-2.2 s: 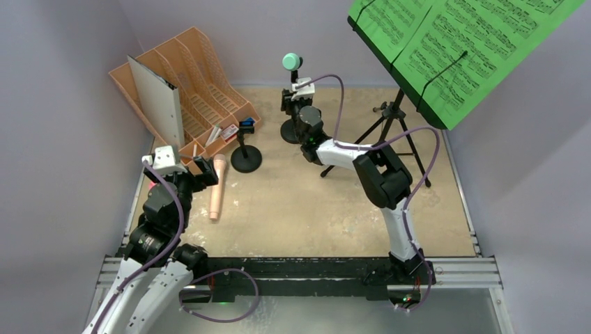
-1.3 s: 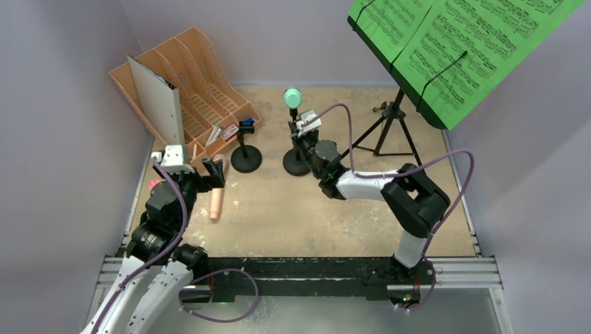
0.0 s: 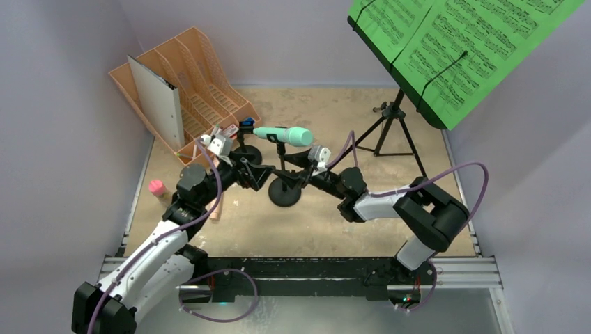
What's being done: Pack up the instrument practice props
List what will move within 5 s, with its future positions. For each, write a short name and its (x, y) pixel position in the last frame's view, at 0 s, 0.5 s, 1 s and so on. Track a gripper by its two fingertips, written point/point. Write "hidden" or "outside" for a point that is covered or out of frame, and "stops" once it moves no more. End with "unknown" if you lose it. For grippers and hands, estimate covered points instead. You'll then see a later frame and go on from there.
robot's left gripper: (255, 155)/(274, 166) (263, 156)/(281, 167) (274, 162)/(293, 175) (275, 156)/(291, 165) (286, 156)/(289, 158) (288, 161)/(290, 164) (288, 162)/(291, 165) (287, 162)/(290, 165) (286, 159)/(288, 161) stops
robot's right gripper: (271, 170)/(278, 156) (289, 177)/(300, 155) (295, 182)/(304, 162) (292, 183)/(301, 163) (290, 183)/(298, 166) (289, 183)/(293, 173) (289, 180)/(291, 177) (289, 180)/(290, 176) (287, 177)/(288, 173) stops

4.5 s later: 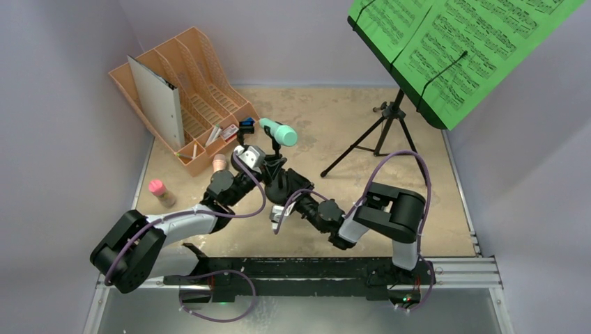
robot's right gripper: (286, 173)/(287, 170) (288, 173)/(289, 169) (285, 181)/(297, 163) (288, 181)/(301, 171) (286, 179)/(293, 180) (289, 175)/(293, 177) (288, 174)/(291, 176) (287, 176)/(287, 176) (289, 169)/(295, 168) (287, 171)/(292, 171) (287, 173)/(290, 173)

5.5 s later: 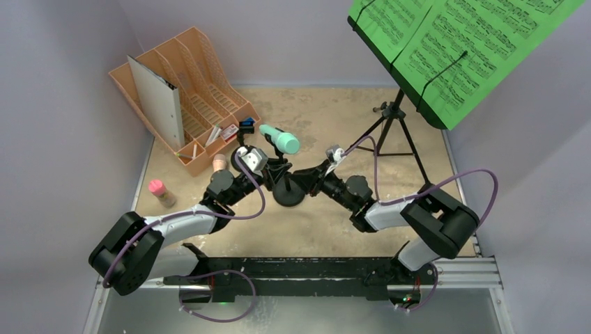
robot's right gripper: (291, 173)/(294, 171) (286, 176)/(289, 172) (285, 178)/(287, 174) (287, 178)/(288, 174) (280, 187)/(291, 171) (285, 184)/(290, 174) (285, 176)/(286, 173) (285, 177)/(286, 175) (291, 178)/(295, 171) (289, 186)/(304, 168) (293, 175)/(308, 165)

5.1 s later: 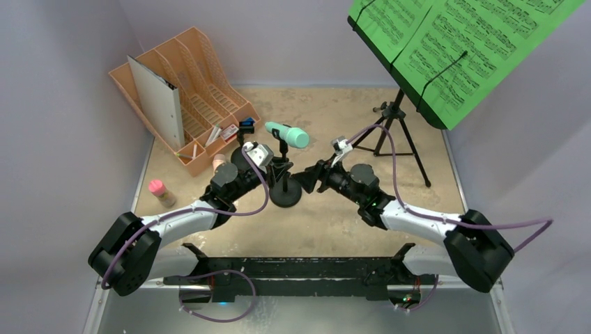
robot's right gripper: (293, 175)/(304, 169) (290, 178)/(295, 178) (291, 177)/(294, 178) (291, 176)/(292, 177) (290, 177)/(291, 177) (293, 176)/(295, 175) (290, 177)/(292, 174) (292, 177)/(292, 175) (292, 185)/(299, 173) (290, 183)/(303, 169) (288, 174)/(302, 163)

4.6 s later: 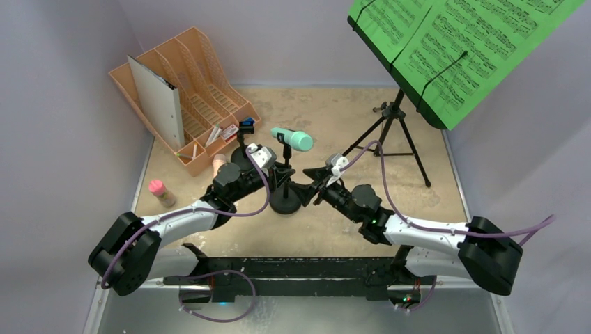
mint green toy microphone: (293, 139) (292, 143) (292, 145) (290, 144) (290, 148) (294, 156) (294, 163) stops
robot's left gripper: (292, 166)/(294, 169) (291, 169)/(293, 172) (292, 169)/(294, 172) (291, 169)/(294, 172) (285, 159)/(293, 169) (278, 164)/(288, 174) (275, 162)/(285, 171) (279, 165)/(289, 175) (288, 161)/(297, 171) (293, 162)/(297, 167) (288, 160)/(293, 165)
robot's right gripper: (289, 183)/(302, 170) (286, 169)/(300, 159) (282, 156)/(294, 147) (284, 152)/(285, 151) (284, 155)/(286, 153) (286, 163)/(289, 160) (286, 171)/(290, 167) (290, 178)/(304, 164) (293, 178)/(312, 161) (299, 185)/(321, 166) (287, 164)/(312, 148)

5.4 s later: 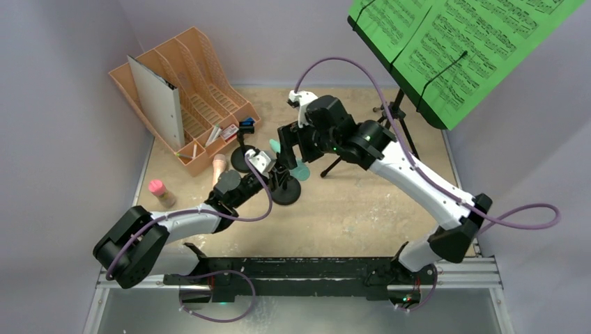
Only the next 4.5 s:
robot's right gripper: (280, 159)/(303, 148) (285, 171)/(297, 164) (285, 171)/(296, 164) (287, 176)/(298, 167) (285, 179)/(303, 166) (287, 173)/(299, 165) (288, 174)/(297, 167) stops

